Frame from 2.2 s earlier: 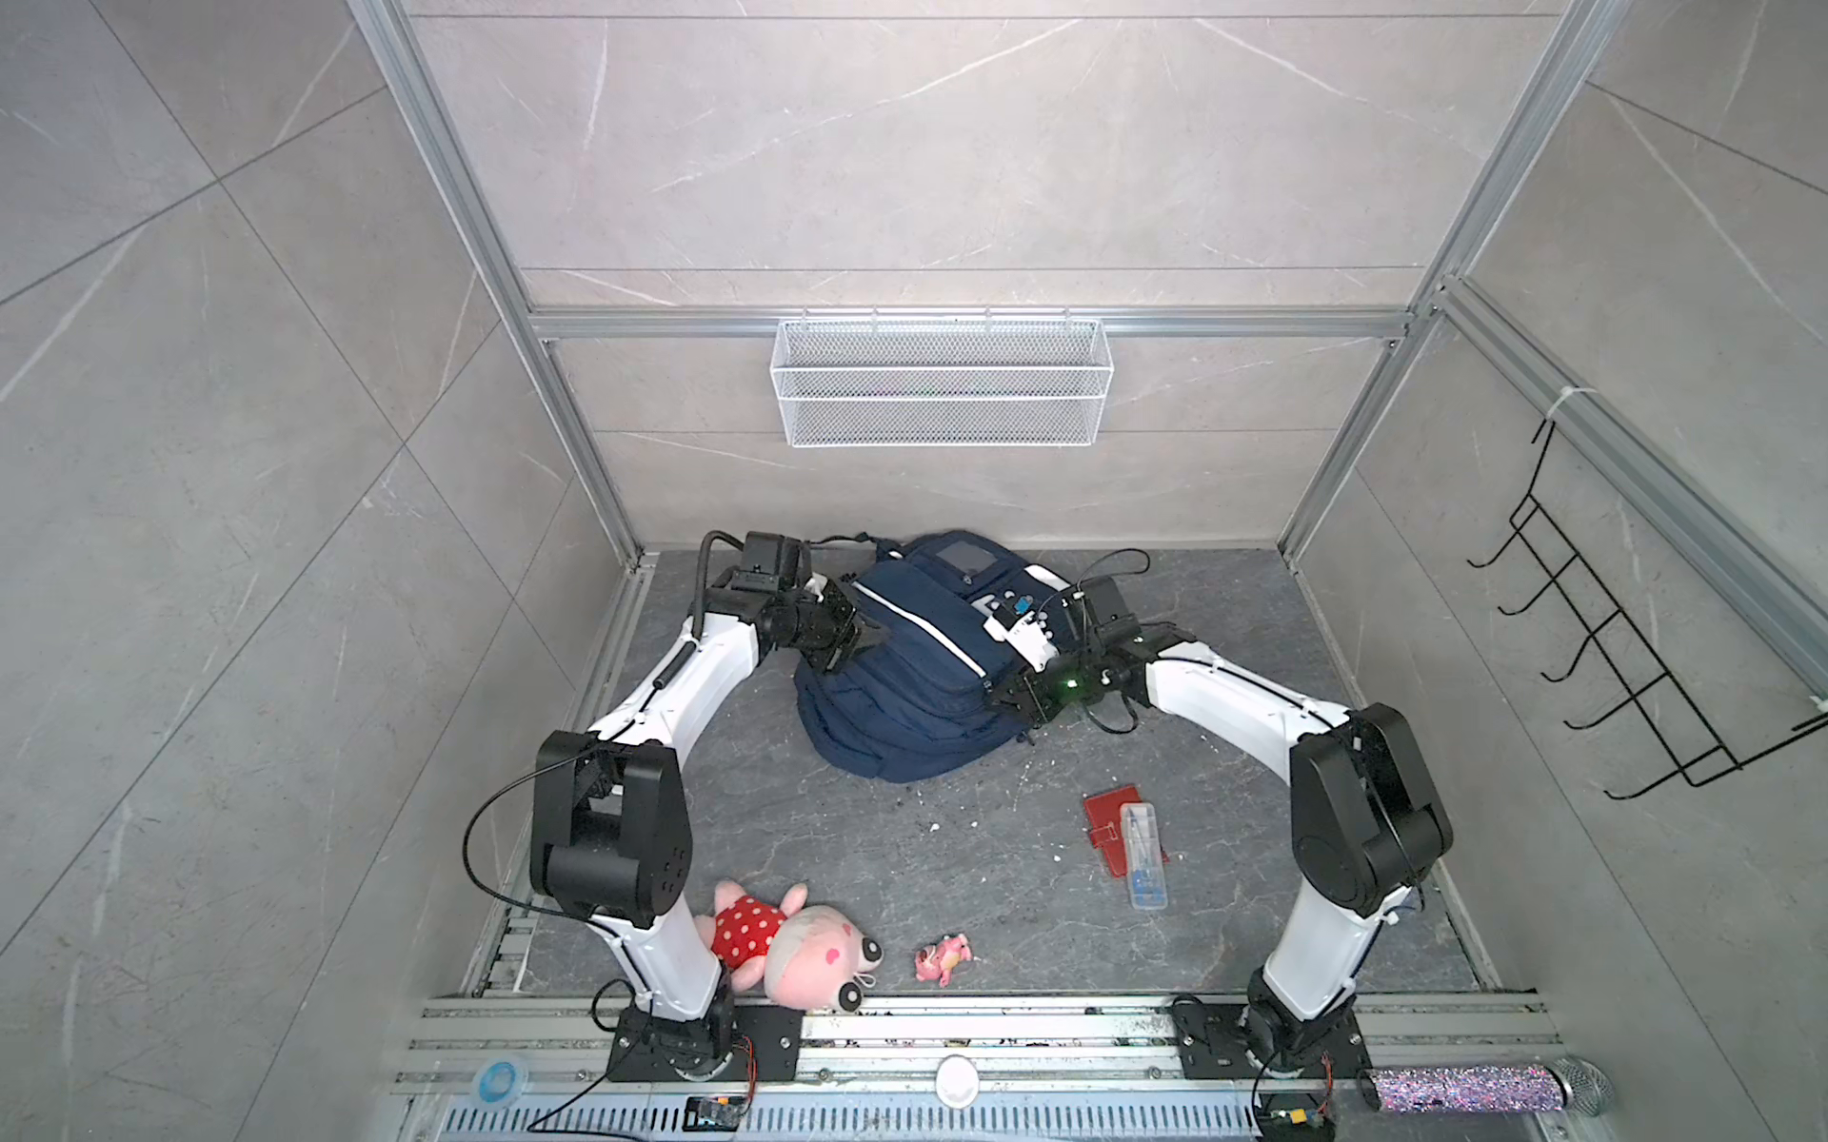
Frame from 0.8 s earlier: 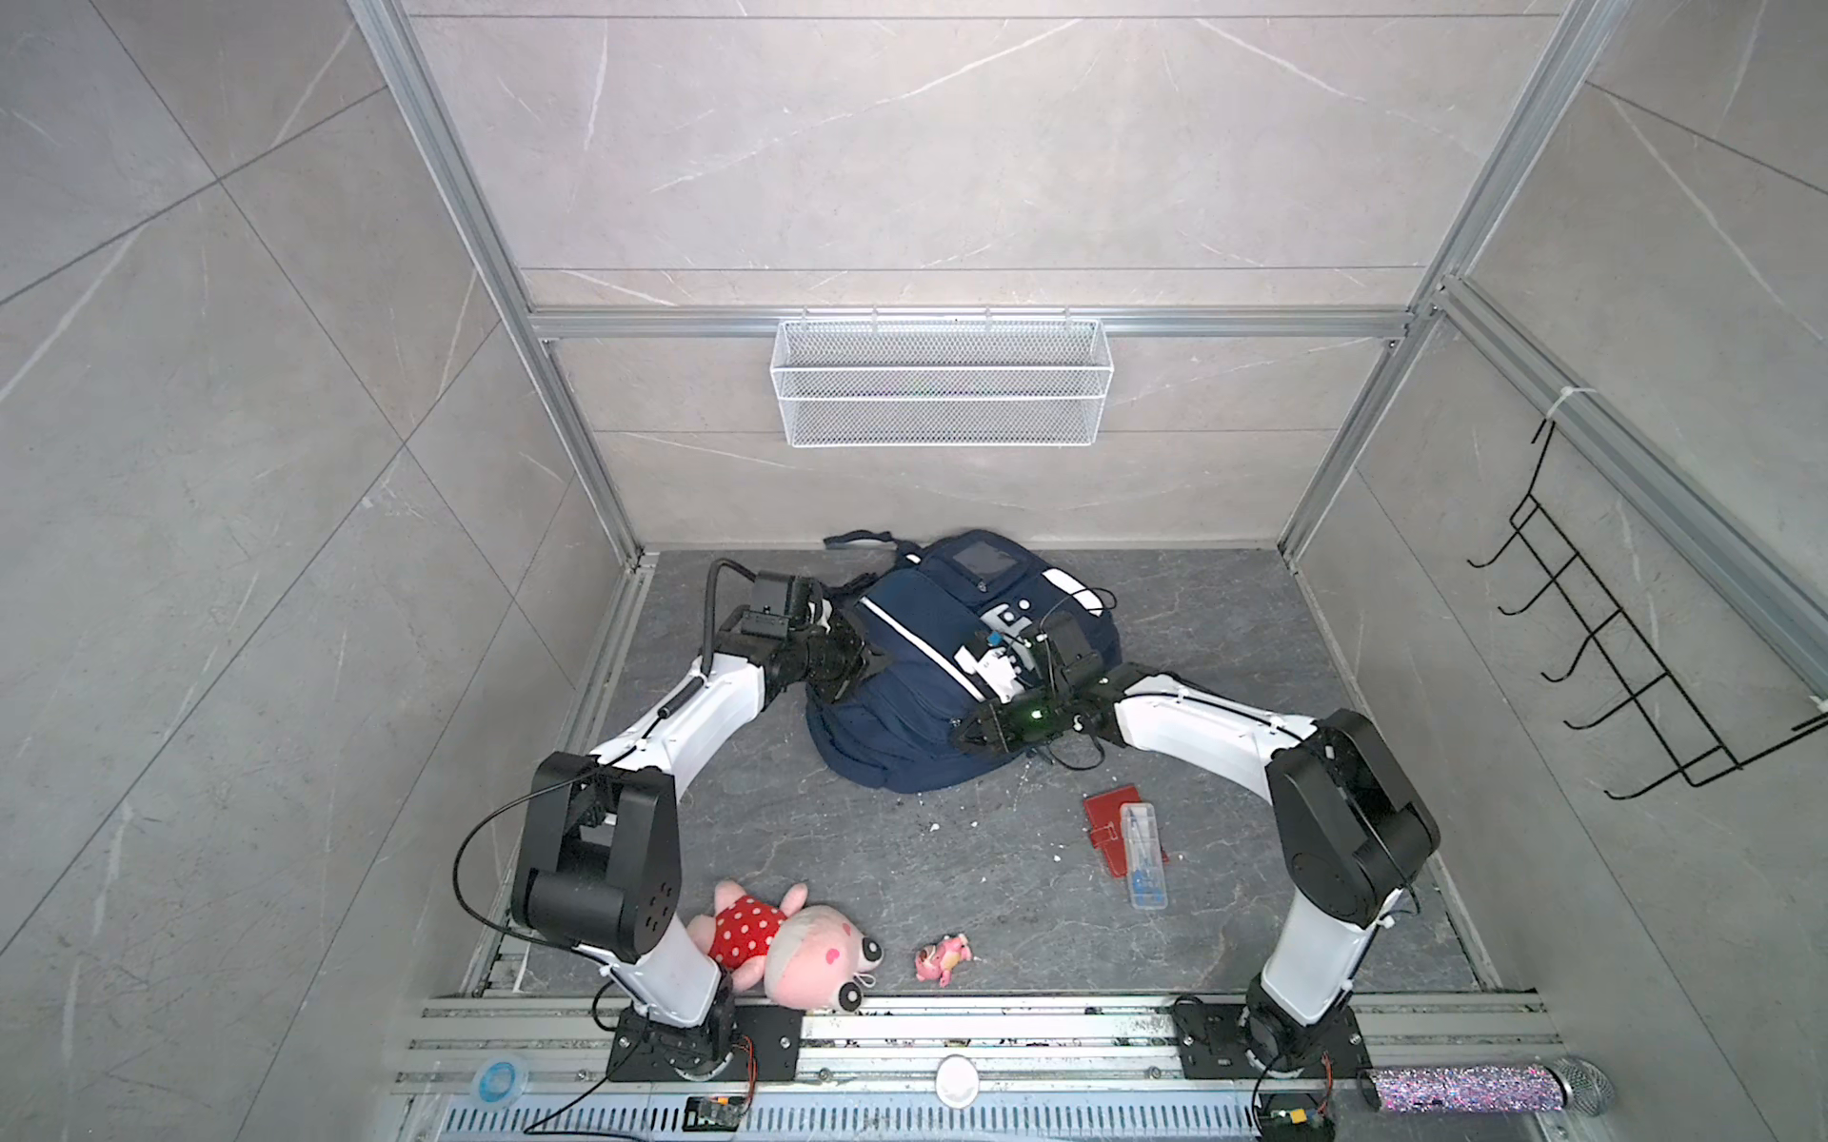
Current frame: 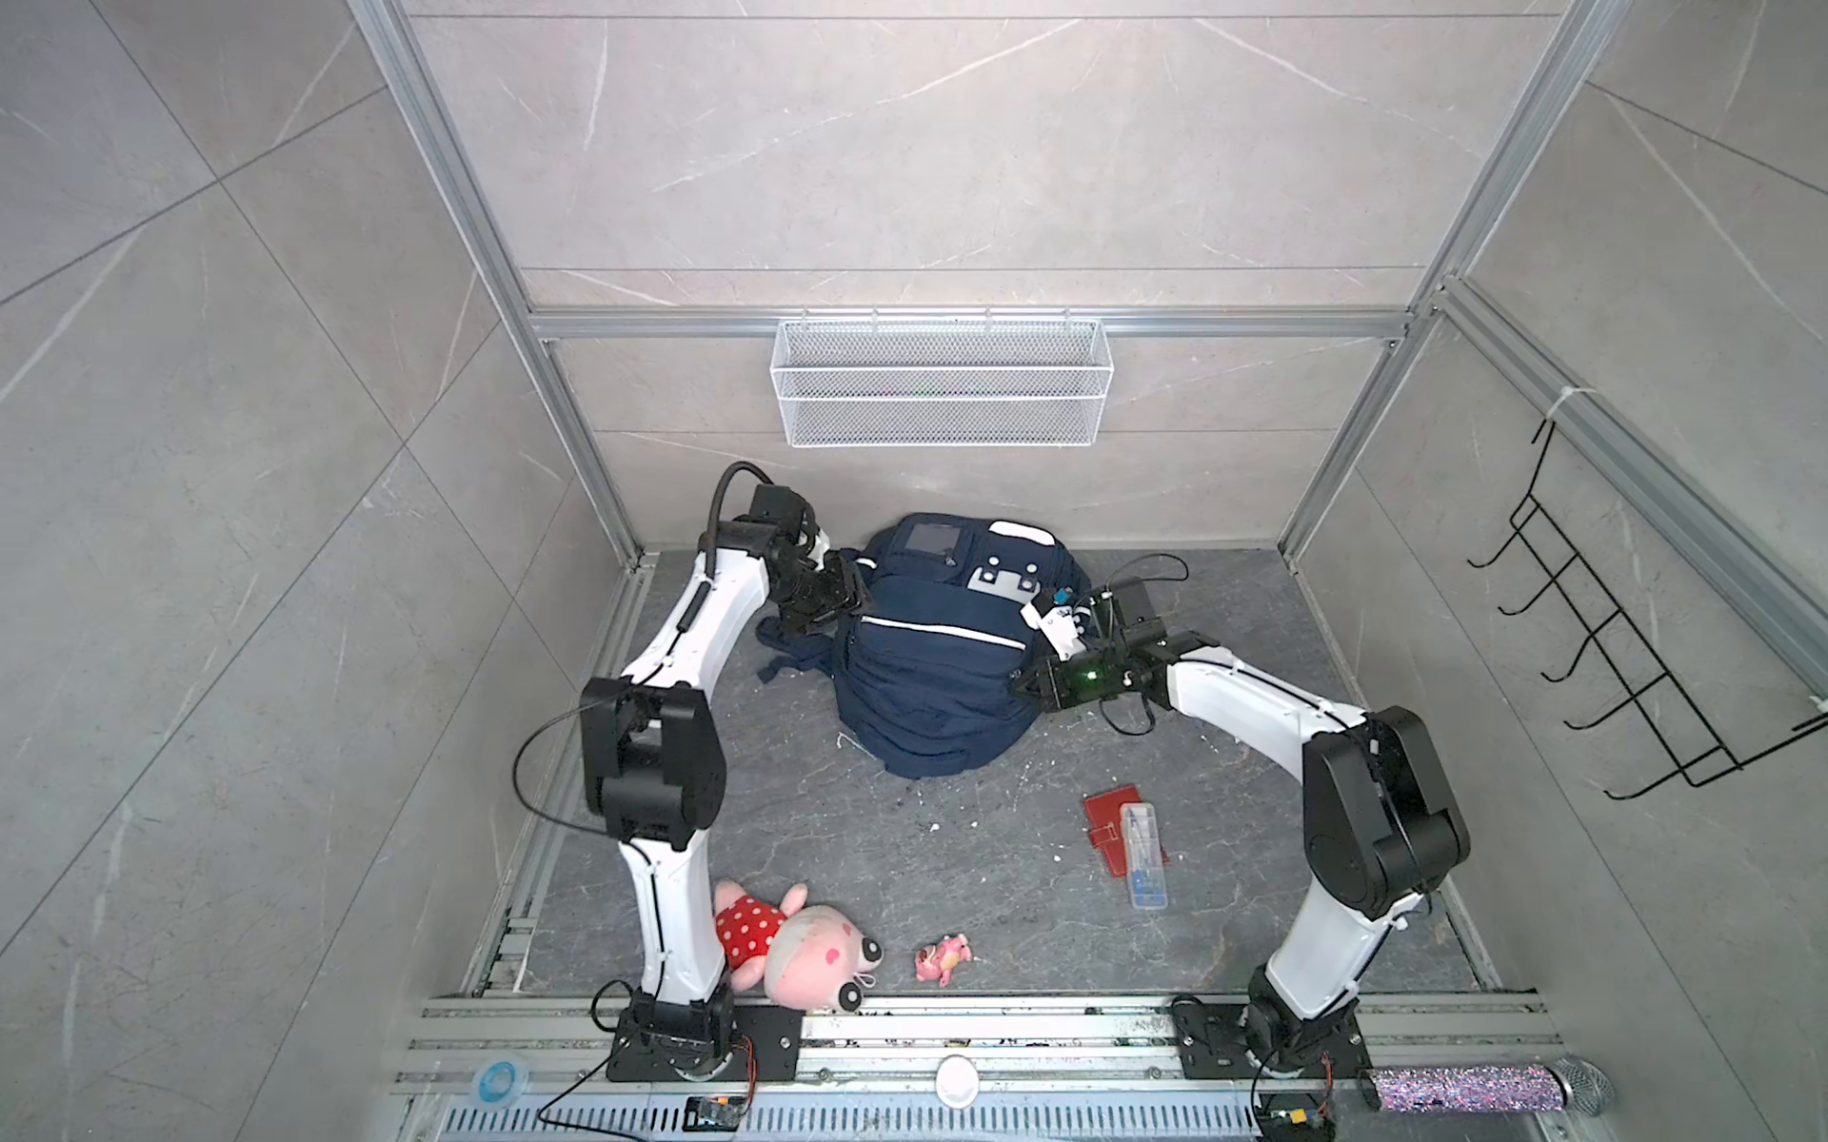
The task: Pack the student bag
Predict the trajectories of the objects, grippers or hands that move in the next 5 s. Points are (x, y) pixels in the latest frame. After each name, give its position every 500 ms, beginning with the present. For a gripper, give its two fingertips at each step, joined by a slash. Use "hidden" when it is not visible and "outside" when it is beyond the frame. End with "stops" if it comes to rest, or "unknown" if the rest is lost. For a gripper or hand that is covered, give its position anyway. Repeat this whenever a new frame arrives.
navy blue backpack: (948, 642) (958, 640) (972, 644) (988, 649) (1008, 653) (1012, 661) (1031, 666) (1042, 659) (1052, 655) (1047, 654) (1032, 652)
robot's left gripper: (839, 622)/(874, 608) (885, 634)/(885, 634) (898, 655)/(900, 653) (914, 642)/(916, 639) (933, 650)/(935, 647) (915, 621)/(946, 602) (951, 650)/(978, 644) (991, 667)/(992, 667) (1014, 642)/(1015, 641) (1007, 630)/(1007, 629) (985, 621)/(985, 620)
robot's right gripper: (1012, 691)/(1013, 691) (1025, 690)/(1027, 690) (1043, 699)/(1044, 698) (1015, 715)/(1016, 714) (978, 693)/(980, 692) (1006, 724)/(1007, 724) (1051, 721)/(1053, 721) (1072, 725)/(1073, 724) (1059, 725)/(1060, 725) (1019, 714)/(1020, 713) (982, 702)/(983, 702)

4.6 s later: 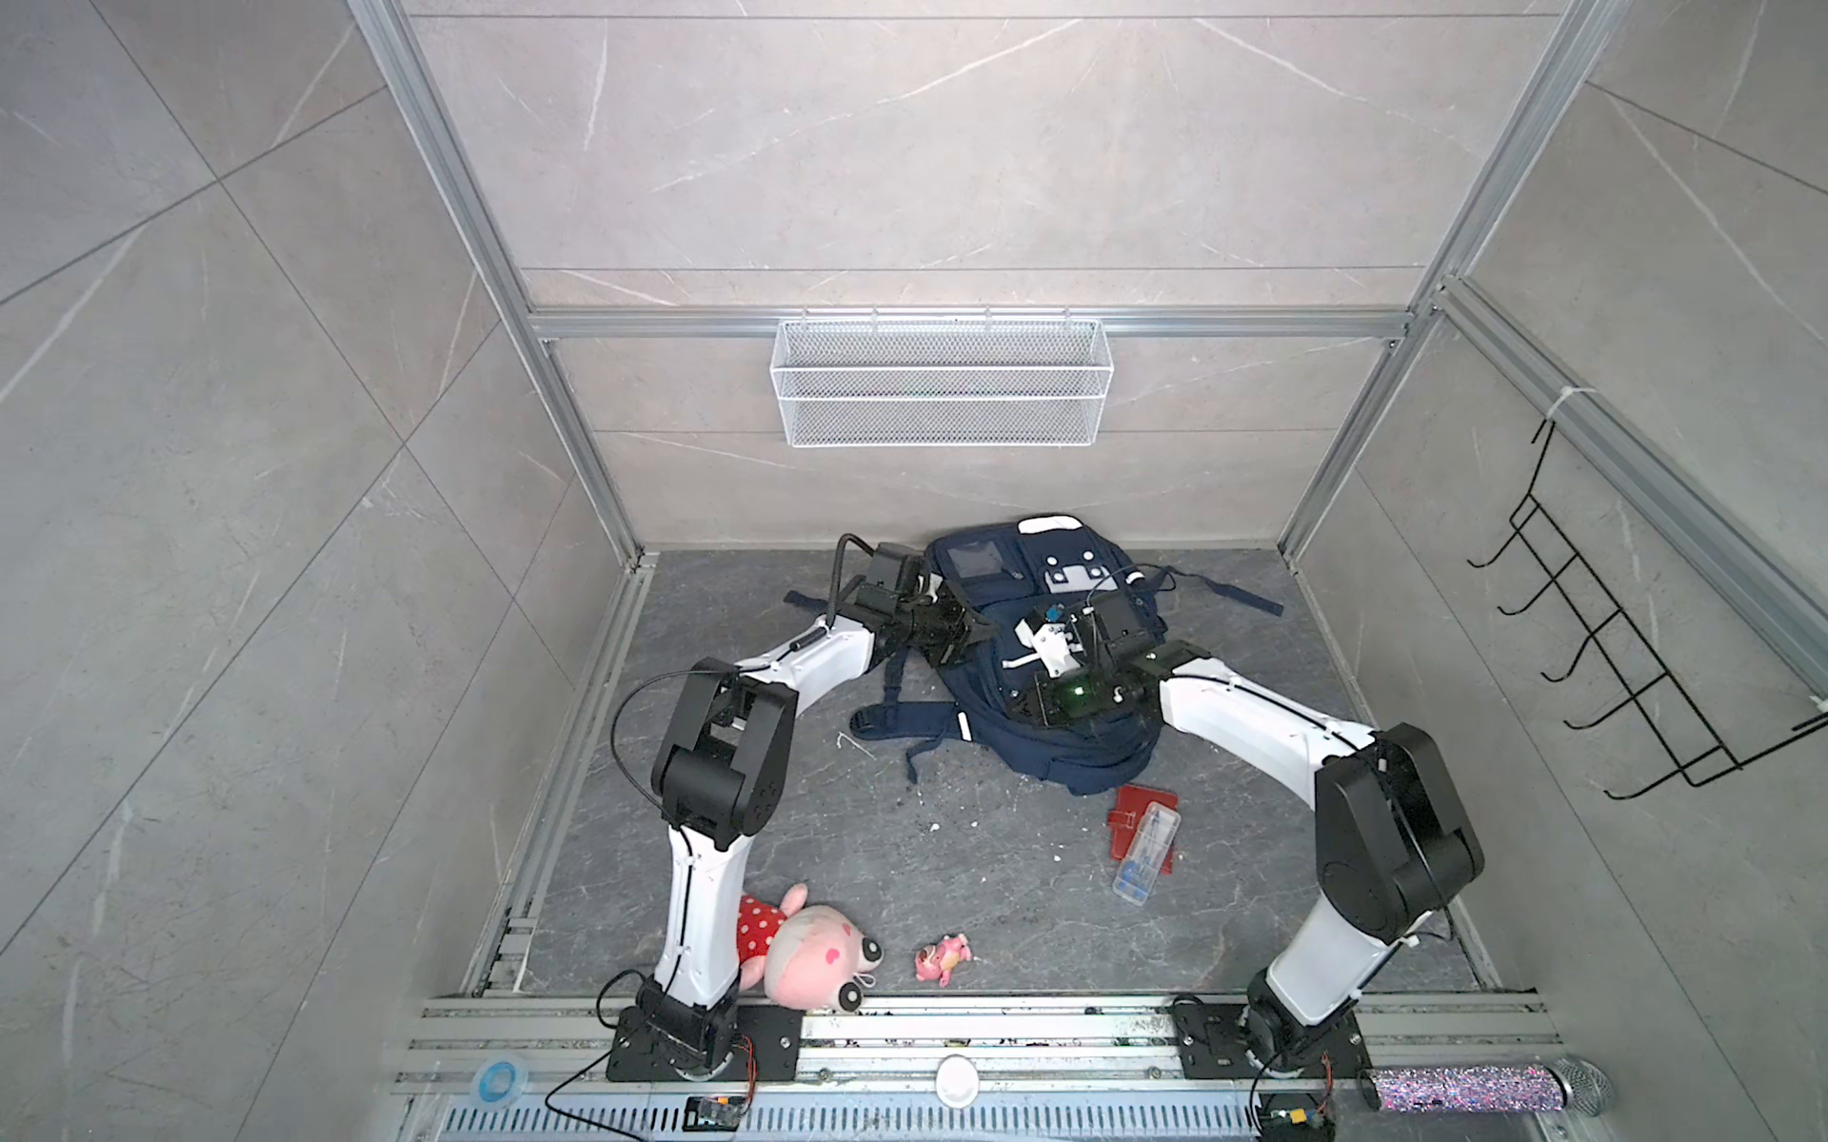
navy blue backpack: (1045, 654) (1028, 651) (1008, 651) (1002, 642) (991, 640) stops
robot's left gripper: (1001, 629)/(1001, 628) (982, 621)/(983, 621) (960, 624)/(961, 624) (959, 629)/(959, 629) (953, 643)/(953, 643) (936, 668)/(937, 667) (897, 689)/(933, 670) (917, 692)/(973, 688) (931, 683)/(984, 683) (955, 655)/(1007, 659) (997, 671)/(1038, 690)
robot's right gripper: (1009, 711)/(1010, 711) (977, 701)/(978, 701) (954, 699)/(955, 700) (966, 687)/(967, 688) (955, 676)/(956, 677) (980, 621)/(1000, 638) (1099, 682)/(1139, 709) (1145, 821)/(1199, 851) (1133, 826)/(1171, 846) (1131, 829)/(1160, 842) (1125, 796)/(1153, 807)

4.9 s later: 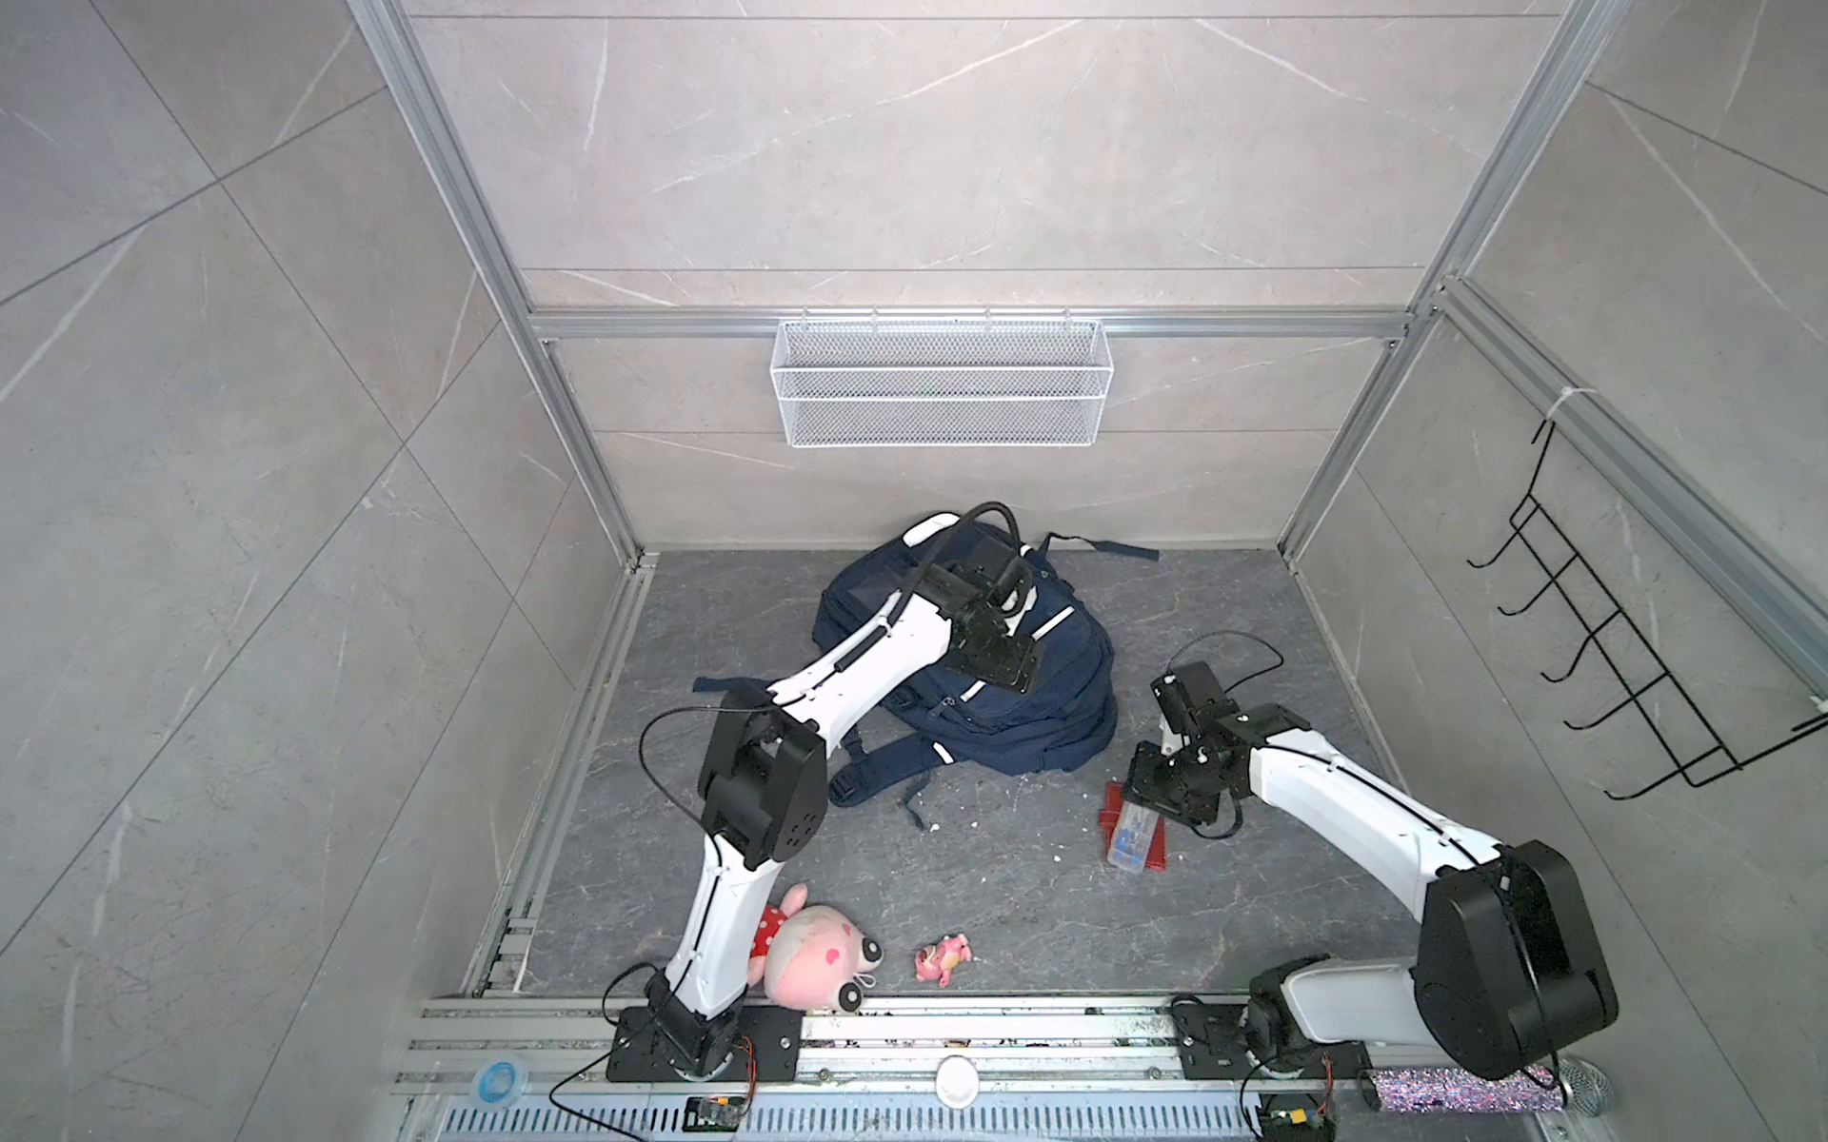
navy blue backpack: (985, 648) (985, 648) (986, 650) (989, 655) (994, 660) (996, 666) (1008, 669) (1015, 671) (1015, 671) (993, 660) (988, 655)
clear plastic pencil case: (1137, 825) (1139, 813) (1140, 802) (1139, 788) (1128, 741) (1085, 691) (1057, 662) hidden hidden hidden hidden
robot's left gripper: (995, 664)/(1037, 680) (1010, 671)/(1046, 690) (1003, 652)/(1036, 668) (1035, 676)/(1038, 677) (1043, 649)/(1043, 649) (1039, 616)/(1039, 616) (1047, 605)/(1047, 605) (1049, 587)/(1049, 587) (1036, 581)/(1036, 581) (1009, 572)/(1009, 572) (1000, 570)/(1000, 570)
robot's right gripper: (1125, 796)/(1153, 807) (1127, 786)/(1155, 796) (1125, 770)/(1153, 779) (1127, 761)/(1155, 771) (1122, 710)/(1150, 721) (1082, 653)/(1104, 667) (1050, 618)/(1069, 635) (1036, 600)/(1052, 618) (1040, 597)/(1073, 627) (1074, 648)/(1114, 676) (1128, 779)/(1176, 810)

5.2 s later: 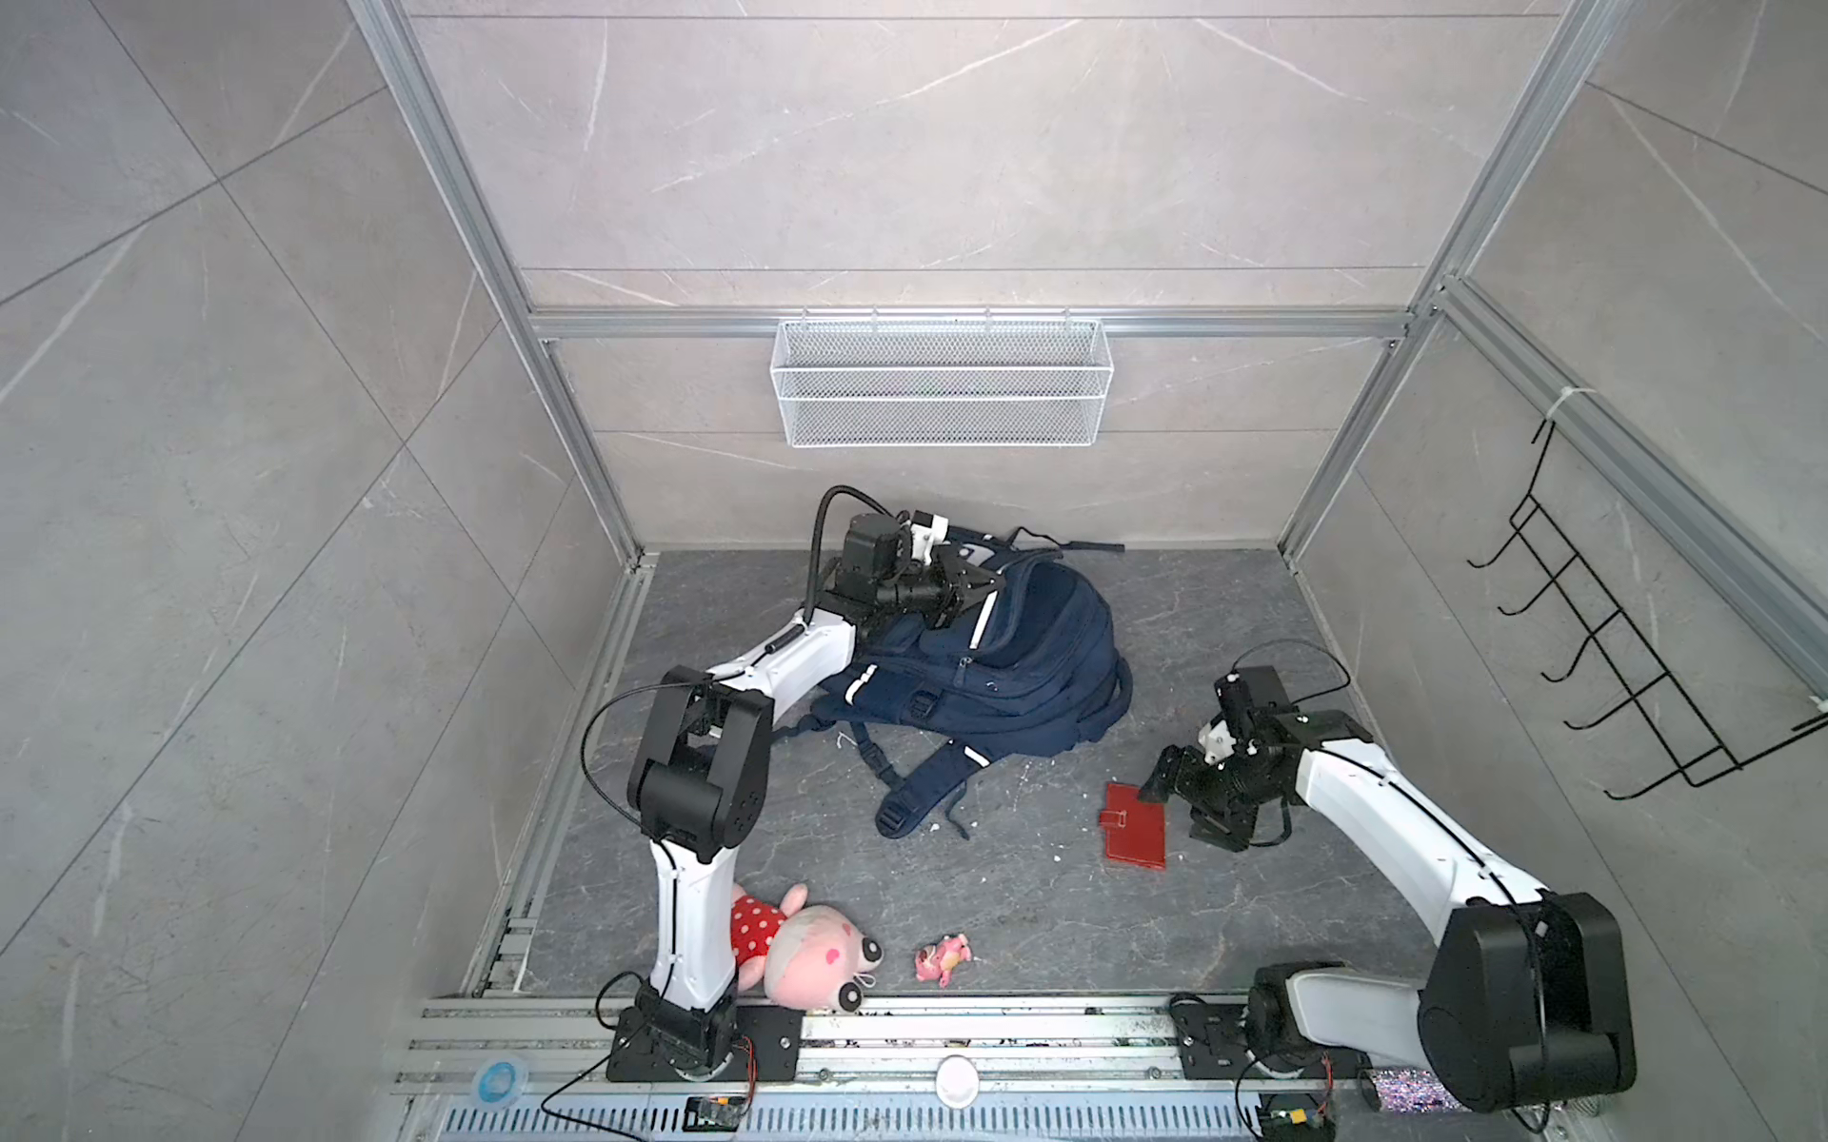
red wallet: (1134, 825) (1133, 825) (1128, 822) (1126, 802) (1114, 741) (1071, 644) hidden hidden hidden hidden hidden
robot's right gripper: (1140, 798)/(1188, 830) (1136, 813)/(1171, 837) (1138, 828)/(1153, 839) (1143, 829)/(1144, 830) (1155, 727)/(1156, 727) (1097, 637)/(1098, 638) (1021, 608)/(1022, 608) (1005, 600)/(1006, 601) (999, 589)/(1007, 603) (1002, 587)/(1034, 620) (1041, 601)/(1085, 630)

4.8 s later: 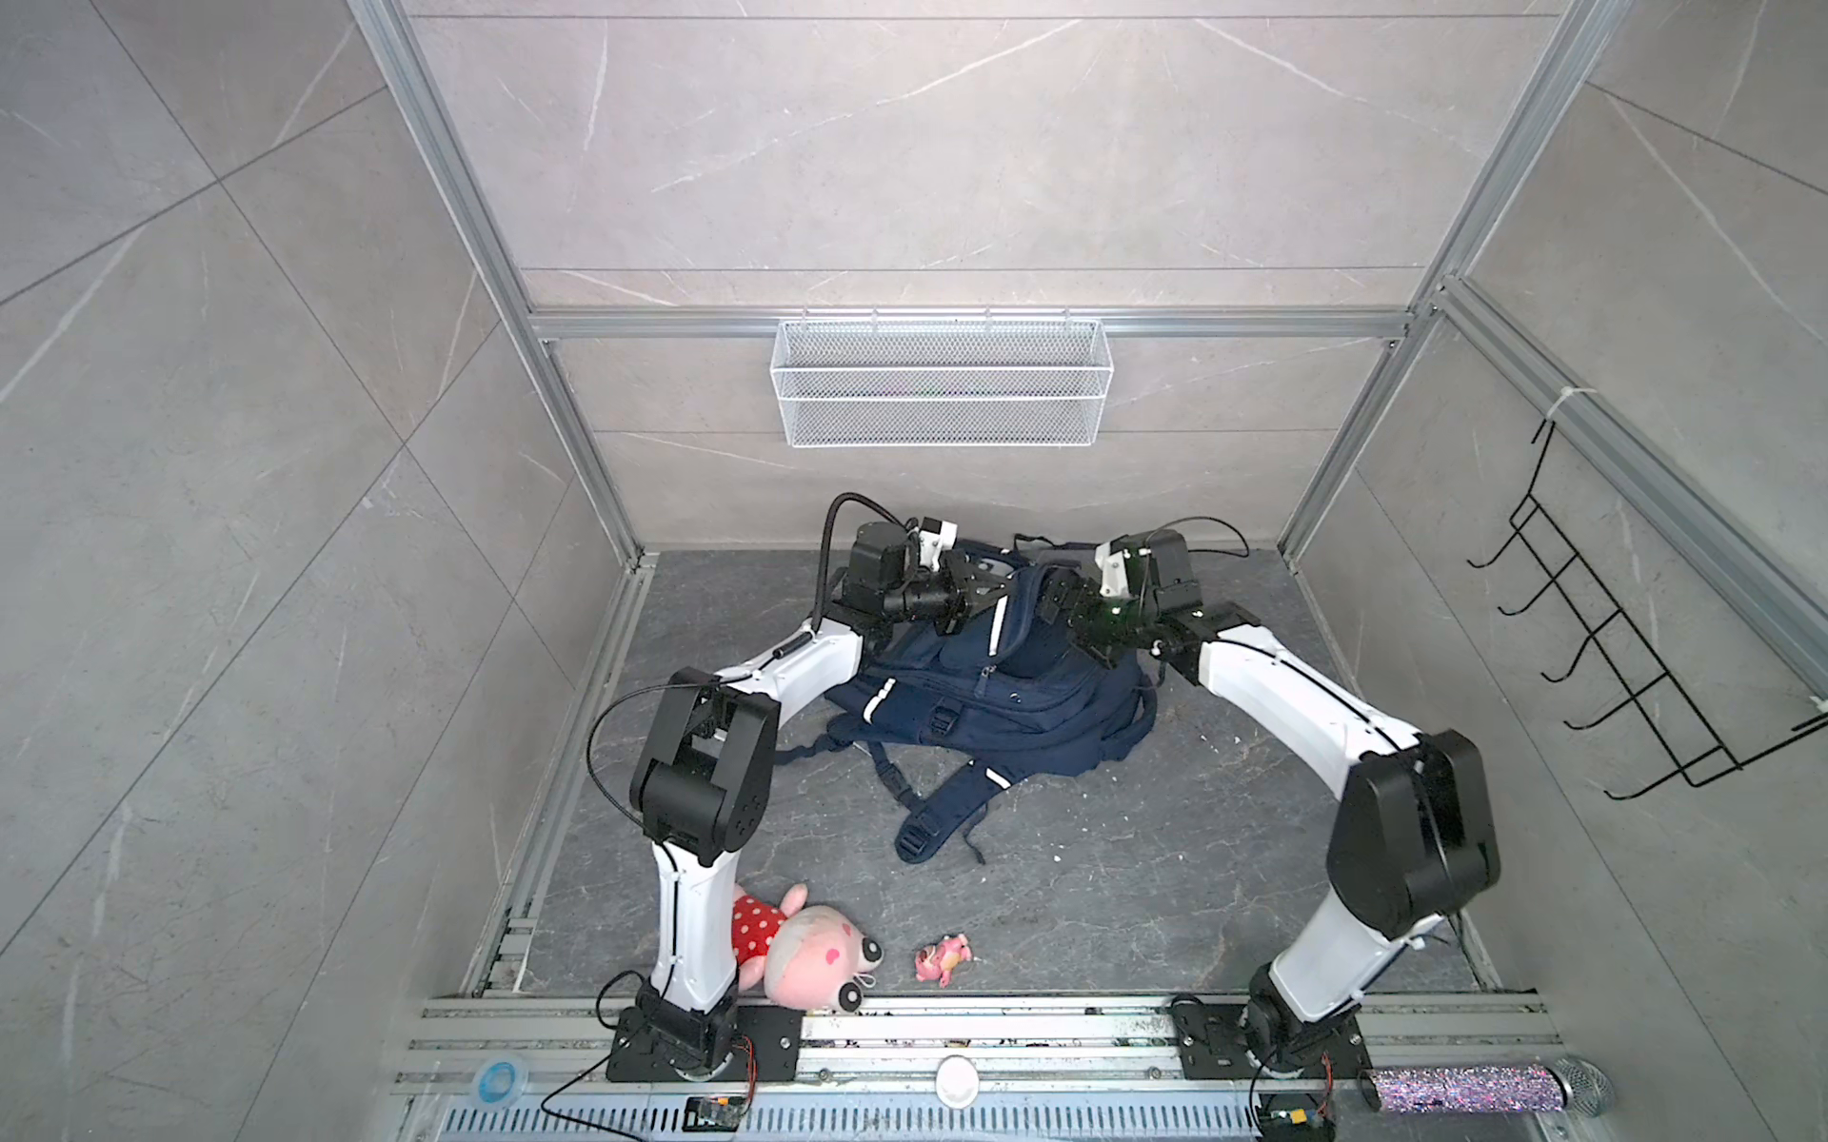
robot's left gripper: (1009, 582)/(1009, 582) (1002, 599)/(1002, 599) (1004, 626)/(1015, 618) (916, 672)/(941, 651) (918, 670)/(936, 655) (944, 674)/(964, 662) (955, 676)/(964, 672) (978, 667)/(979, 667) (1005, 662)/(1006, 662) stops
robot's right gripper: (1022, 601)/(1063, 633) (1067, 646)/(1115, 677) (1075, 654)/(1124, 684) (1036, 691)/(1091, 705) (1008, 728)/(1064, 732) (1010, 726)/(1061, 730) (1010, 725)/(1059, 729) (1006, 723)/(1058, 727) (1018, 723)/(1050, 726) (1025, 720)/(1058, 722) (1033, 712)/(1062, 713)

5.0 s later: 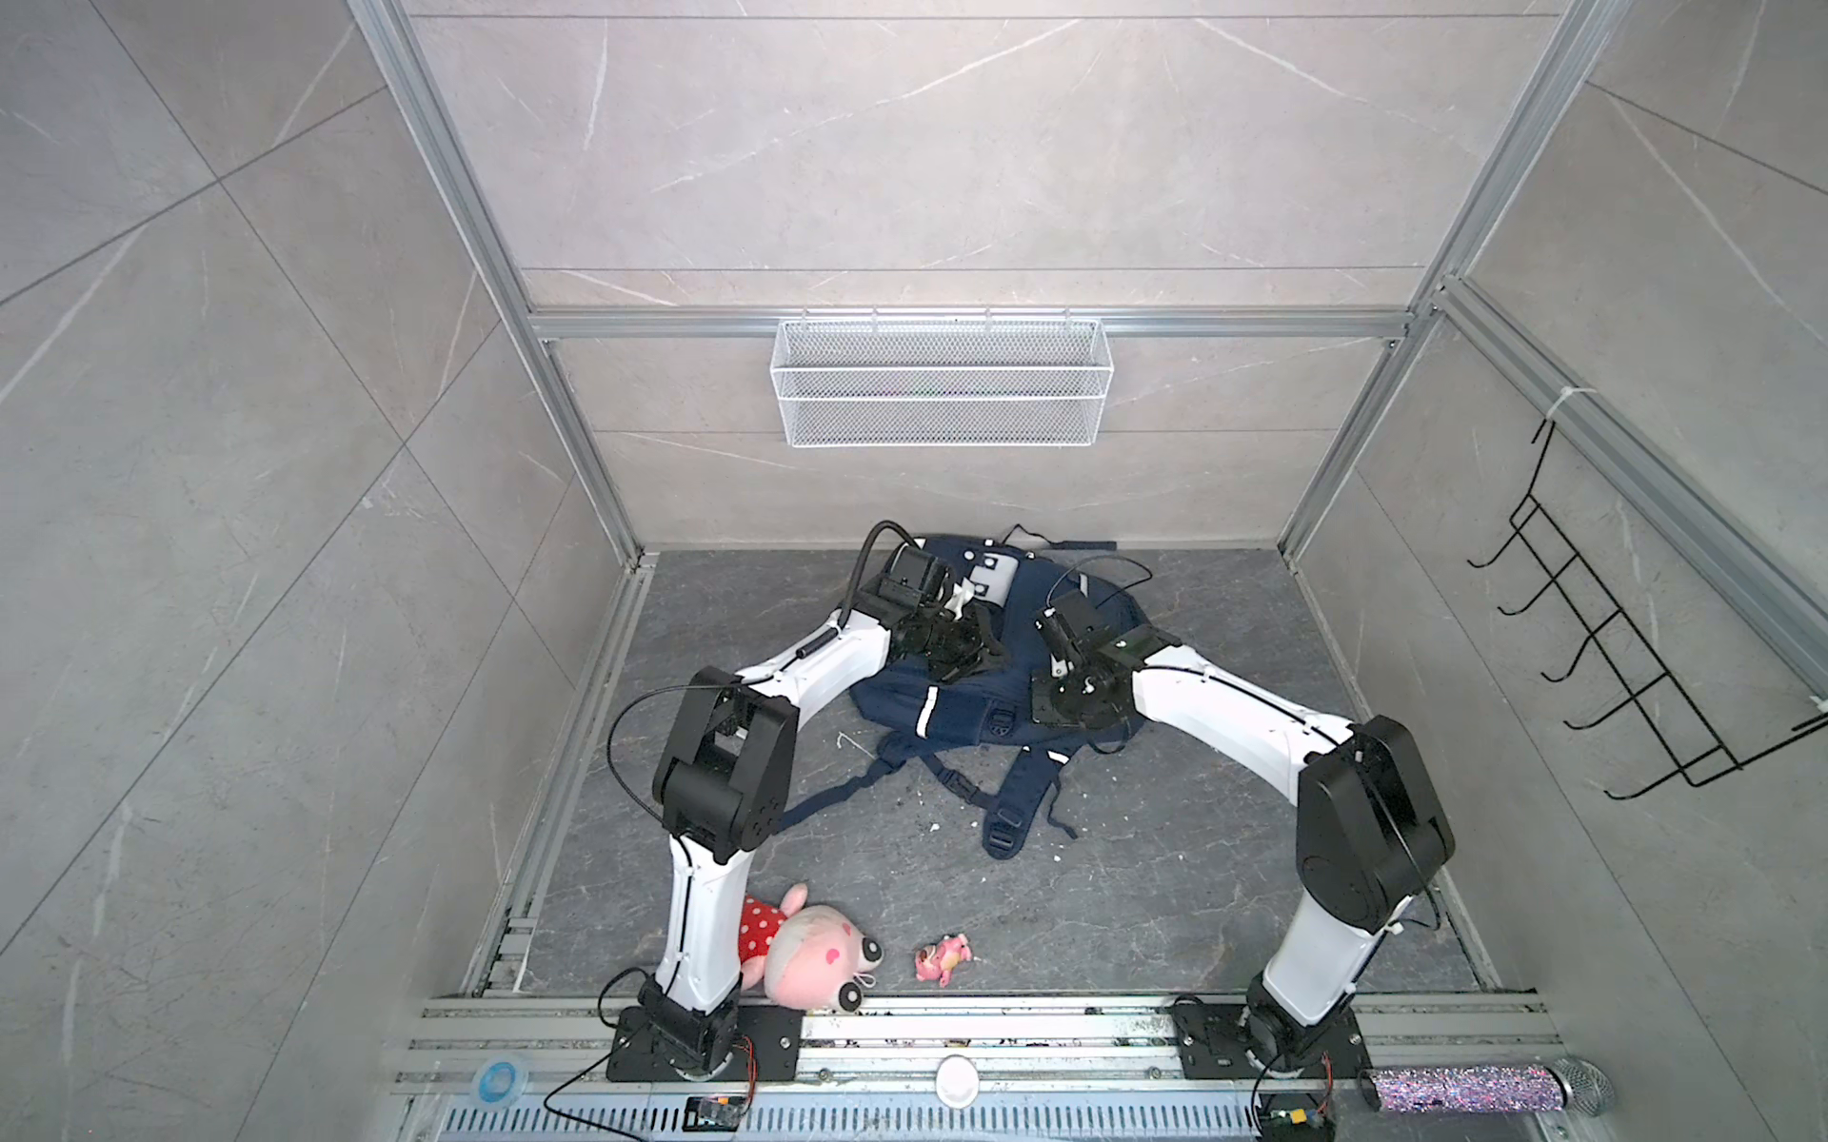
navy blue backpack: (1002, 645) (1002, 645) (1002, 645) (1001, 645) (993, 645) (971, 650) (954, 658) (937, 666) (934, 668) stops
robot's left gripper: (1011, 659)/(1012, 658) (1013, 660)/(1013, 659) (1012, 658)/(1012, 657) (1004, 654)/(1004, 654) (991, 655)/(991, 655) (935, 656)/(948, 648) (883, 693)/(926, 666) (896, 718)/(920, 700) (904, 708)/(906, 706) (883, 704)/(885, 701) (849, 694)/(864, 682)
robot's right gripper: (1033, 712)/(1062, 713) (1037, 698)/(1066, 700) (1047, 697)/(1056, 697) (1063, 699)/(1066, 699) (1095, 695)/(1097, 695) (1046, 699)/(1048, 699) (975, 714)/(977, 713) (929, 736)/(931, 735) (939, 733)/(941, 732) (1020, 698)/(1022, 698) (1018, 702)/(1020, 701)

